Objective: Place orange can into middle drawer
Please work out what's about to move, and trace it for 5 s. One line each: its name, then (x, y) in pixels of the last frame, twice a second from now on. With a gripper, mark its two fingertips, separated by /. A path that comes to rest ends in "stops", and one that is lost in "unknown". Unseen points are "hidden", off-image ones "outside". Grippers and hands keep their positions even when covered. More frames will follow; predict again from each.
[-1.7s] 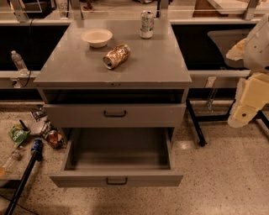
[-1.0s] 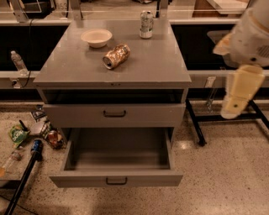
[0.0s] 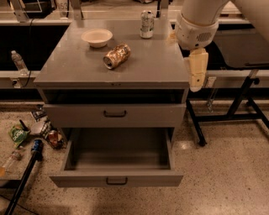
orange can: (117, 56) (117, 56) (117, 56) (117, 56) (117, 56) (117, 56) (117, 56) (116, 56) (116, 57) (122, 54) (133, 48)
robot gripper: (195, 89)/(168, 42) (185, 80)/(155, 37) (175, 70)/(142, 33) (159, 62)/(125, 29) (144, 62)/(109, 33) (137, 66)/(103, 40) (127, 66)/(102, 48) (119, 67)/(103, 55) (119, 67)/(103, 56) (124, 65)/(110, 52) (133, 60)/(121, 46)

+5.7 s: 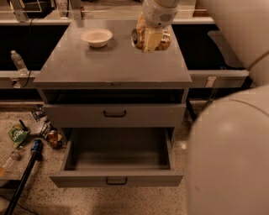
orange can: (151, 39) (159, 63) (162, 87) (162, 109) (159, 126) (151, 133) (147, 139) (144, 145) (138, 153) (136, 155) (135, 157)
robot gripper: (147, 51)/(140, 37) (152, 74)/(148, 57) (154, 97)/(151, 81) (153, 118)/(151, 103) (152, 134)/(150, 120) (145, 141)/(142, 127) (141, 147)/(139, 132) (139, 153)/(136, 139) (133, 162)/(131, 148) (131, 163)/(129, 150) (131, 165)/(129, 151)

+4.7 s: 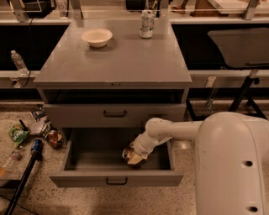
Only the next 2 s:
orange can: (135, 156) (135, 158) (129, 161) (123, 163) (124, 163)
robot gripper: (130, 163)/(128, 150) (131, 165)/(129, 152) (133, 166)/(133, 147) (138, 167)/(140, 140) (146, 167)/(150, 138)

